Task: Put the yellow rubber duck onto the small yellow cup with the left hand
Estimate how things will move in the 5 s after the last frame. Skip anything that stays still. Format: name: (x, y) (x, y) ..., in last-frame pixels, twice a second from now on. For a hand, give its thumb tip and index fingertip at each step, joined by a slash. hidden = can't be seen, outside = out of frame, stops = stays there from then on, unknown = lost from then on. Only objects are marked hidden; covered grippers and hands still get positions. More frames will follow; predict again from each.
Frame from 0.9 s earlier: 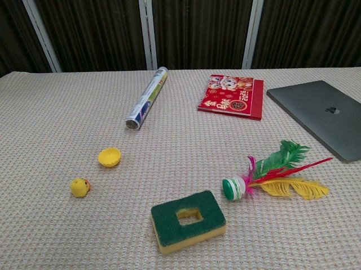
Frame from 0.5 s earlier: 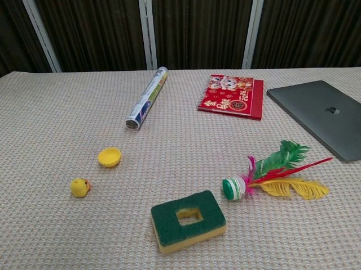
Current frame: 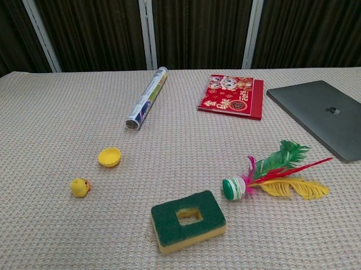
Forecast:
yellow rubber duck: (80, 187) (80, 187) (80, 187) (80, 187) (80, 187) (80, 187) (76, 178) (72, 137) (92, 145) (100, 152) (108, 154)
left hand: outside outside (45, 183)/(76, 134) (53, 196)/(80, 155) (70, 202)/(88, 172) (81, 199)/(88, 181) (79, 189)/(84, 172) (76, 148)/(79, 131) (95, 155)/(98, 139) (100, 162)/(107, 142) (101, 163)/(114, 134)

